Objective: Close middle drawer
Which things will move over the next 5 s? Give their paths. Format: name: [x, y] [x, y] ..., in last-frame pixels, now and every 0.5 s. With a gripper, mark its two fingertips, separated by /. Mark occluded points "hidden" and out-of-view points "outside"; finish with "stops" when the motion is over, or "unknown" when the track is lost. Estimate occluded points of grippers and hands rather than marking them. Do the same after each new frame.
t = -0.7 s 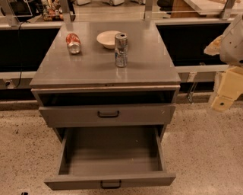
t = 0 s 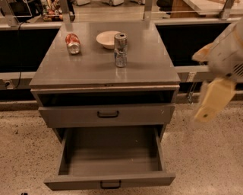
robot gripper with yellow fingers: [193, 58]/[196, 120] [167, 78]/[167, 149] [162, 90]/[163, 161] [169, 108]/[170, 175] [174, 130]/[173, 191] [173, 140]/[174, 193] [168, 155]/[168, 193] [163, 175]/[163, 193] [157, 183]/[157, 189] [151, 184]/[151, 187] [145, 184]/[144, 186]

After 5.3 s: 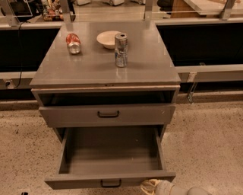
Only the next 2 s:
gray drawer with black handle: [110, 157] [110, 152] [110, 147] [111, 143] [111, 136]
robot gripper with yellow fingers: [141, 184]/[141, 187] [139, 176]/[139, 178] [139, 169]/[139, 171] [134, 156]/[134, 158] [132, 141]/[132, 143]

